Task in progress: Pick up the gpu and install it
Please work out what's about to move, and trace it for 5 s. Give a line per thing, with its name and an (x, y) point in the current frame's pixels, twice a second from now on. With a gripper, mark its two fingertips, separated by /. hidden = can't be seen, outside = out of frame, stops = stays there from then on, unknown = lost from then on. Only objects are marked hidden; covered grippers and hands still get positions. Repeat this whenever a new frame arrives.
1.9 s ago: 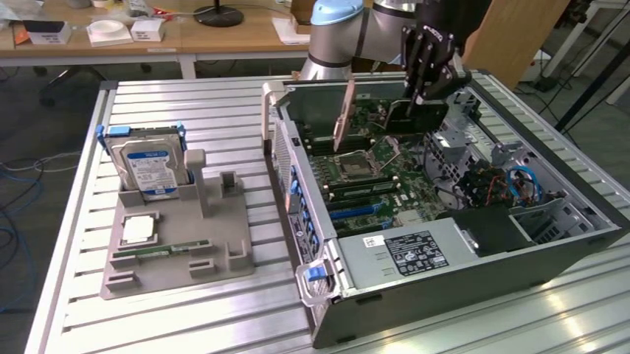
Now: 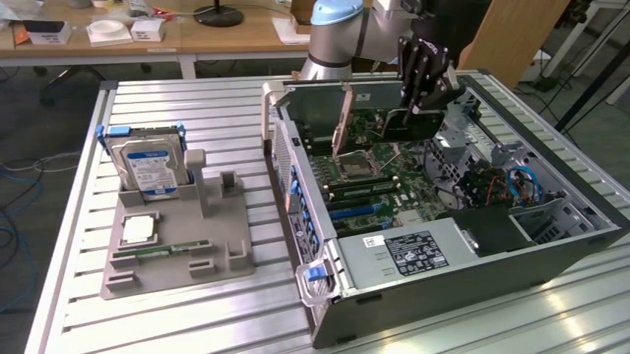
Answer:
graphics card with metal bracket: (388, 121) (387, 121) (387, 122) (386, 123) (384, 126) (383, 128) (381, 131) (380, 134) (377, 140) (376, 146) (377, 151)
gripper: (403, 114)/(408, 121) (403, 114)/(408, 122) (402, 117)/(407, 124) (402, 117)/(407, 124) (402, 117)/(407, 124) (402, 117)/(407, 124) (400, 121)/(404, 128) (394, 126)/(399, 133) (391, 131)/(396, 138) (391, 137)/(395, 145) (392, 146)/(397, 153)

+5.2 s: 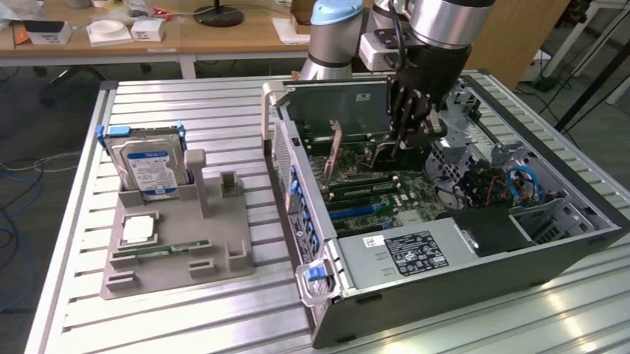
graphics card with metal bracket: (377, 153) (377, 155) (376, 157) (375, 162) (374, 165) (373, 168) (372, 172) (371, 174) stops
gripper: (392, 146)/(396, 154) (392, 147)/(396, 154) (391, 149)/(395, 157) (388, 154)/(392, 161) (387, 158)/(391, 165) (386, 161)/(390, 168) (386, 164)/(389, 171) (385, 166)/(389, 174) stops

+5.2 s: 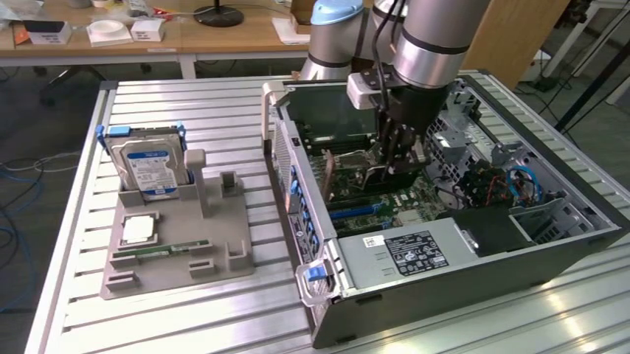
graphics card with metal bracket: (368, 178) (367, 181) (366, 184) (364, 187) (363, 189) (361, 190) (360, 191) (358, 193) stops
gripper: (382, 169)/(386, 177) (378, 172)/(382, 179) (377, 175)/(381, 183) (375, 179)/(379, 186) (374, 180)/(378, 188) (373, 182)/(377, 189) (369, 183)/(373, 191) (368, 184)/(372, 191) stops

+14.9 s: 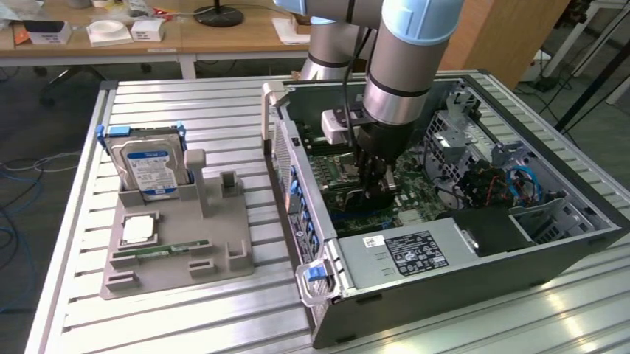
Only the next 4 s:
gripper: (361, 192)/(364, 200) (359, 189)/(365, 202) (359, 181)/(368, 203) (362, 176)/(370, 194) (364, 178)/(369, 188) (368, 178)/(368, 180) stops

